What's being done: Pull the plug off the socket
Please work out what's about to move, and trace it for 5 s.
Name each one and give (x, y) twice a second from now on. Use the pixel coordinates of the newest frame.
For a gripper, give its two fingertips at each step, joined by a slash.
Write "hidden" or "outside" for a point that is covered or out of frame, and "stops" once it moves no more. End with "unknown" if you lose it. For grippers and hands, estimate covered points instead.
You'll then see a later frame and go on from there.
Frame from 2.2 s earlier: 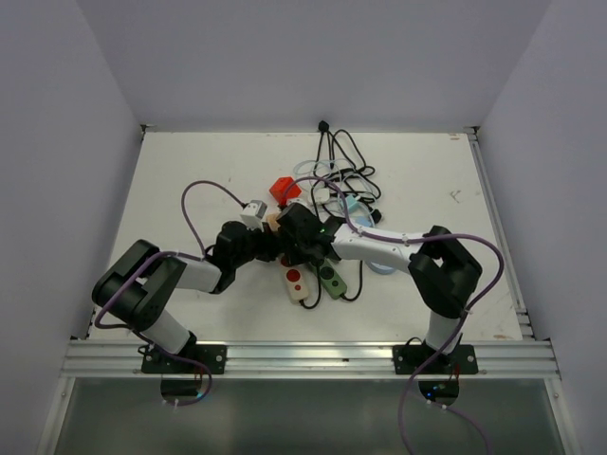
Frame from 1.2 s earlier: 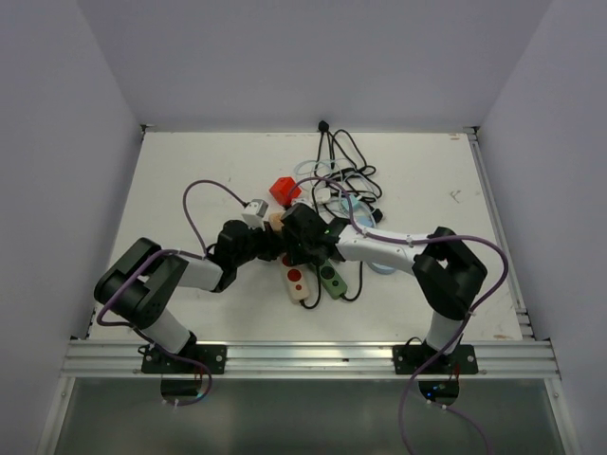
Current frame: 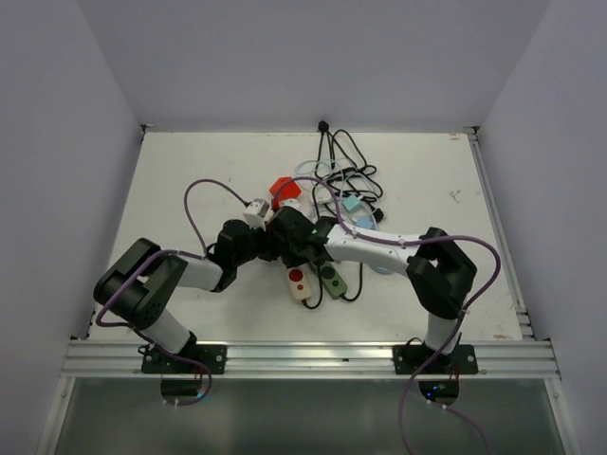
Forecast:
robot's left gripper: (288, 245)/(288, 245) (288, 245)/(288, 245) (291, 244)/(291, 244) (293, 242)/(293, 242) (291, 246)/(291, 246) (291, 249)/(291, 249) (292, 250)/(292, 250) (291, 251)/(291, 251) (281, 254)/(283, 255) (277, 258)/(284, 262) (270, 252)/(281, 258)
robot's right gripper: (288, 261)/(296, 257) (288, 262)/(297, 259) (288, 259)/(296, 257) (291, 255)/(299, 251) (291, 261)/(299, 258) (295, 263)/(303, 261) (290, 262)/(298, 258) (309, 254)/(317, 251) (367, 225)/(376, 226) (391, 222)/(399, 225) (384, 221)/(402, 230)

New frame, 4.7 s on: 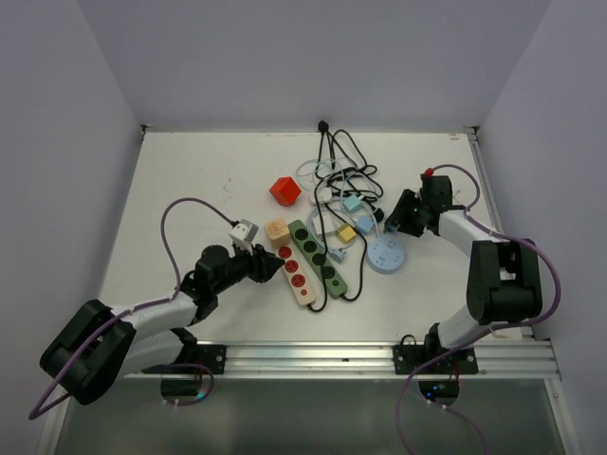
beige cube plug: (277, 232) (277, 232) (277, 232) (277, 232) (277, 232) (280, 237) (284, 242) (286, 246) stops
beige power strip with red sockets: (293, 269) (293, 269) (293, 269) (293, 269) (293, 269) (298, 272) (305, 276) (309, 279) stops
robot's left gripper: (275, 255)/(284, 260) (265, 249)/(279, 255) (250, 244)/(268, 250) (241, 244)/(262, 248) (240, 244)/(261, 249) (242, 247)/(263, 251) (252, 246)/(276, 258) (265, 250)/(287, 269) (278, 237)/(299, 258) (283, 236)/(300, 253) (282, 243)/(296, 257)
robot's right gripper: (387, 222)/(398, 228) (389, 217)/(407, 226) (344, 229)/(363, 228) (288, 282)/(307, 270) (284, 281)/(305, 270) (292, 286)/(306, 278) (309, 295)/(321, 284) (313, 296)/(325, 286) stops

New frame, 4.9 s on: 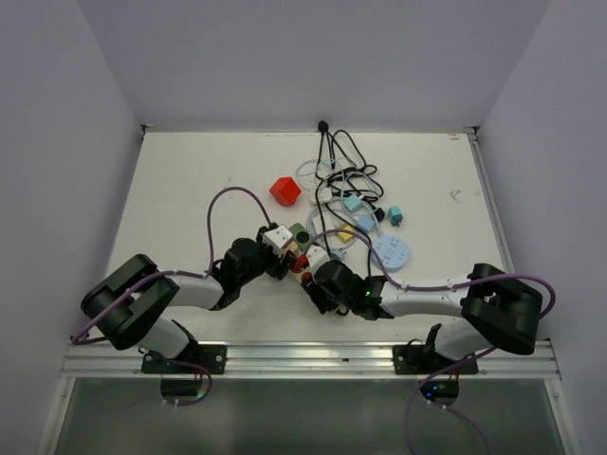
beige cube plug: (286, 249) (286, 249) (281, 250) (275, 251) (272, 248) (276, 248) (277, 247) (276, 248) (278, 247) (275, 247) (271, 249)
beige power strip with red sockets: (309, 279) (308, 279) (305, 280) (302, 281) (299, 279) (303, 278) (304, 278) (302, 279) (303, 278) (301, 278) (297, 280)
robot's left gripper: (281, 242)/(296, 257) (279, 243)/(294, 257) (281, 243)/(296, 256) (268, 246)/(284, 257) (266, 242)/(283, 252) (276, 240)/(292, 252) (268, 243)/(285, 254) (267, 243)/(283, 255) (271, 243)/(288, 255) (265, 241)/(282, 251) (263, 246)/(280, 256)

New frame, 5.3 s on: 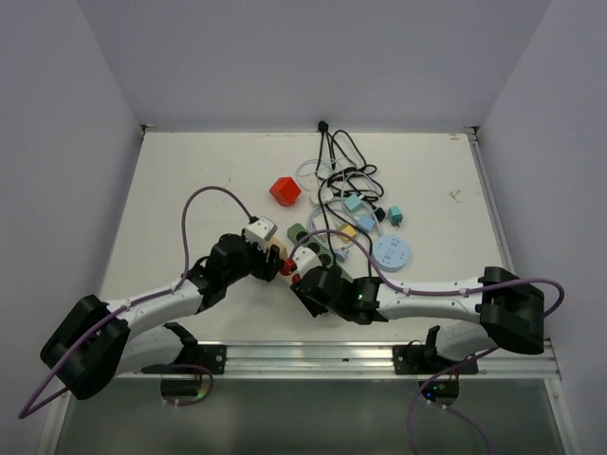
beige cube plug: (275, 250) (272, 249) (268, 249) (271, 250) (276, 251) (268, 251) (266, 252) (258, 255) stops
beige power strip with red sockets: (299, 282) (298, 280) (295, 279) (296, 280) (299, 282) (292, 282) (289, 283) stops
robot's left gripper: (266, 249)/(282, 259) (265, 247)/(281, 257) (261, 248)/(277, 256) (264, 248)/(280, 259) (268, 246)/(284, 258) (259, 251)/(275, 260) (258, 250)/(274, 260) (251, 253)/(268, 261) stops
robot's right gripper: (307, 299)/(318, 287) (307, 298)/(319, 287) (303, 296)/(315, 284) (302, 302)/(314, 291) (305, 303)/(317, 292) (298, 301)/(310, 290) (297, 303)/(308, 292) stops

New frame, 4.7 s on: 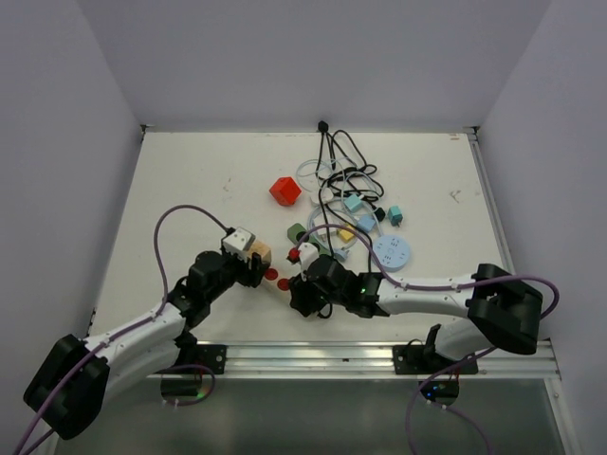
beige cube plug: (258, 254) (261, 255) (262, 254) (260, 255) (264, 253) (255, 253) (261, 245) (261, 245) (258, 244) (259, 243) (267, 240)
robot's left gripper: (250, 250)/(267, 260) (251, 252)/(268, 261) (253, 251)/(270, 261) (250, 251)/(267, 260) (253, 250)/(270, 259) (246, 249)/(264, 258) (251, 241)/(268, 251) (250, 243)/(267, 253) (249, 240)/(266, 250) (250, 238)/(267, 250) (260, 235)/(276, 248)

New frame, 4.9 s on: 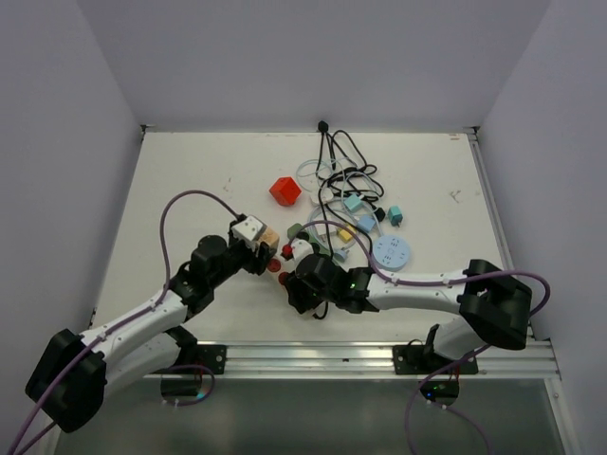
beige cube plug: (267, 240) (270, 242) (268, 228) (248, 203) (239, 195) hidden hidden hidden (240, 208) stops
beige power strip with red sockets: (285, 280) (286, 282) (290, 291) stops
robot's left gripper: (257, 235)/(274, 247) (261, 236)/(277, 250) (260, 221)/(277, 235) (239, 202)/(260, 210) (228, 195)/(249, 197) (230, 211)/(248, 210) (231, 214)/(250, 213) (223, 205)/(253, 204) (203, 158)/(238, 160) (185, 195)/(222, 199) (185, 198)/(222, 202)
robot's right gripper: (291, 302)/(303, 292) (291, 305)/(303, 295) (300, 314)/(311, 303) (298, 316)/(317, 299) (308, 308)/(331, 289) (320, 301)/(344, 281) (323, 302)/(347, 281) (323, 302)/(347, 281) (343, 261)/(375, 252) (389, 210)/(423, 215) (400, 215)/(434, 224)

